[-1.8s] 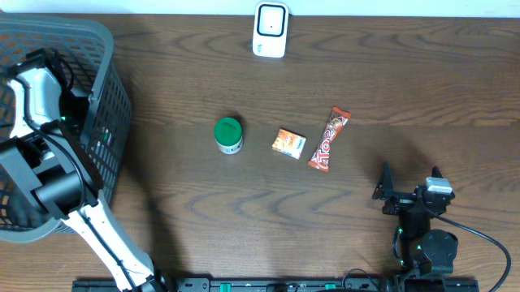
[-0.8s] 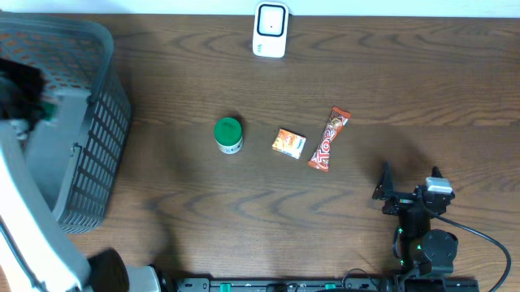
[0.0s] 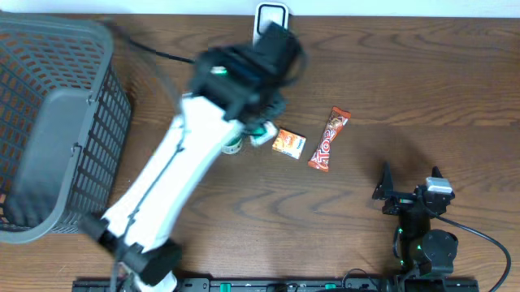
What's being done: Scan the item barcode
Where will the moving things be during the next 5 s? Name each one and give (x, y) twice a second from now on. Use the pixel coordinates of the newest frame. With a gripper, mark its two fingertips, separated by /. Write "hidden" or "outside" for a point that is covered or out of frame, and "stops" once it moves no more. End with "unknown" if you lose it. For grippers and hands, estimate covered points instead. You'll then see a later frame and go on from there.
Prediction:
white and green box: (261, 132) (274, 153) (288, 169) (301, 165) (290, 152) (284, 146) stops
small orange box: (288, 144) hidden hidden hidden (295, 127) stops
robot's left gripper: (250, 121)/(264, 112) (275, 162)/(286, 154) (280, 174)/(289, 165) (289, 176)/(297, 164) (289, 161)/(302, 135) (260, 79)/(285, 48) (89, 19)/outside outside outside/(7, 154) outside outside/(23, 145)
robot's right gripper: (388, 162)/(432, 166) (388, 162)/(432, 166) (388, 162)/(432, 166) (388, 162)/(432, 166) (388, 162)/(432, 166) (388, 162)/(432, 166) (388, 162)/(432, 166) (388, 162)/(432, 166) (370, 169)/(408, 168) (384, 148)/(429, 150) (359, 122)/(399, 124)

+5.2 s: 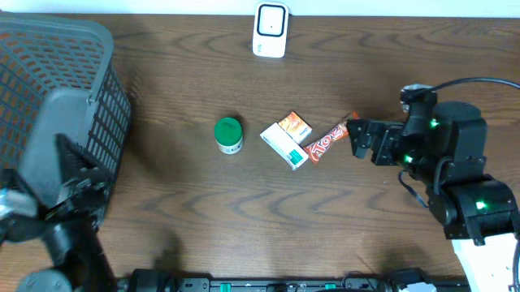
jar with green lid: (228, 135) (228, 135) (228, 135) (228, 135) (228, 135) (228, 135) (228, 135) (228, 135) (228, 135) (236, 137) (245, 140)
robot's left gripper: (20, 165)/(66, 133) (32, 201)/(74, 176) (82, 189)/(123, 169) (122, 196)/(163, 185) (127, 204)/(168, 194) stops
robot's right gripper: (347, 121)/(388, 122) (303, 129)/(347, 126) (258, 118)/(303, 116) (240, 119)/(283, 121) (221, 115)/(263, 118) (209, 113)/(248, 119) (209, 132)/(246, 137) (207, 132)/(244, 136) (213, 140)/(245, 143) (232, 146)/(256, 146) (244, 142)/(270, 141)

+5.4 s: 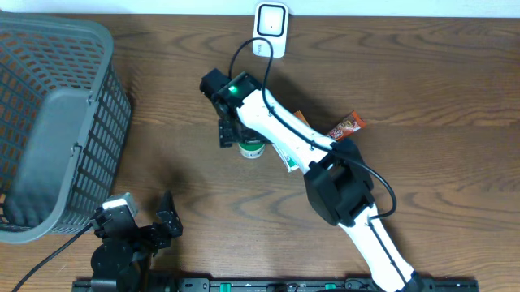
jar with green lid: (251, 141) (249, 141) (249, 141) (249, 141) (249, 144) (249, 151) (250, 158) (240, 141) (222, 109) (202, 74) (199, 72)
robot's right gripper: (232, 143)/(264, 140) (231, 145)/(263, 150) (232, 141)/(263, 150) (234, 144)/(263, 153) (237, 145)/(258, 152) (232, 157)/(255, 163) (237, 165)/(260, 174) (225, 153)/(246, 162) (210, 68)/(235, 68) (225, 60)/(257, 55) (209, 67)/(246, 58)

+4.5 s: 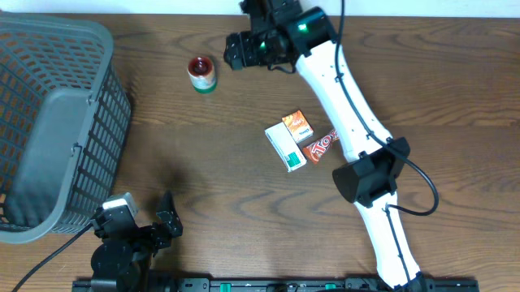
jar with green lid: (202, 74) (199, 72) (199, 72) (199, 75) (217, 92) (236, 110) stops
robot's right gripper: (225, 60)/(257, 55) (209, 67)/(246, 58) (176, 61)/(213, 49) (188, 81)/(220, 71) (195, 79)/(214, 72) (229, 119)/(249, 111) (230, 154)/(263, 141) (227, 139)/(265, 133) (217, 106)/(252, 120) (219, 94)/(248, 118) (229, 102)/(252, 119)

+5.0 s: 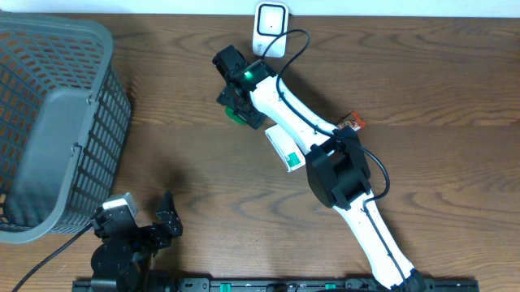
jar with green lid: (237, 107) (240, 118) (237, 135) (227, 145) (223, 165) stops
robot's right gripper: (229, 102)/(252, 119) (234, 117)/(253, 127) (224, 141)/(247, 150) (208, 142)/(233, 156) (218, 168)/(238, 181) (214, 156)/(249, 173) (209, 126)/(246, 123) (200, 158)/(229, 129) (209, 165)/(235, 136) (210, 178)/(234, 151) (209, 179)/(234, 152)

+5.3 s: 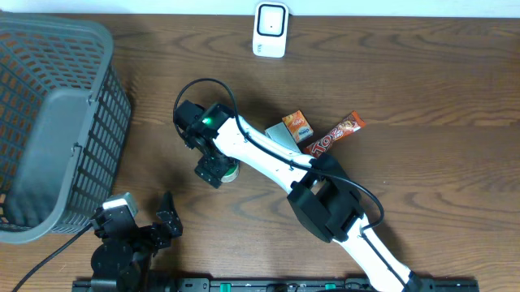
jar with green lid: (223, 165) (223, 164) (225, 162) (232, 151) (235, 130) (232, 127) hidden hidden hidden hidden hidden
robot's right gripper: (214, 181)/(235, 157) (218, 180)/(235, 161) (218, 176)/(236, 162) (223, 158)/(247, 153) (222, 134)/(248, 135) (219, 130)/(245, 130) (228, 89)/(254, 89) (246, 8)/(273, 10) (266, 5)/(289, 7) outside (285, 33)/(310, 31)

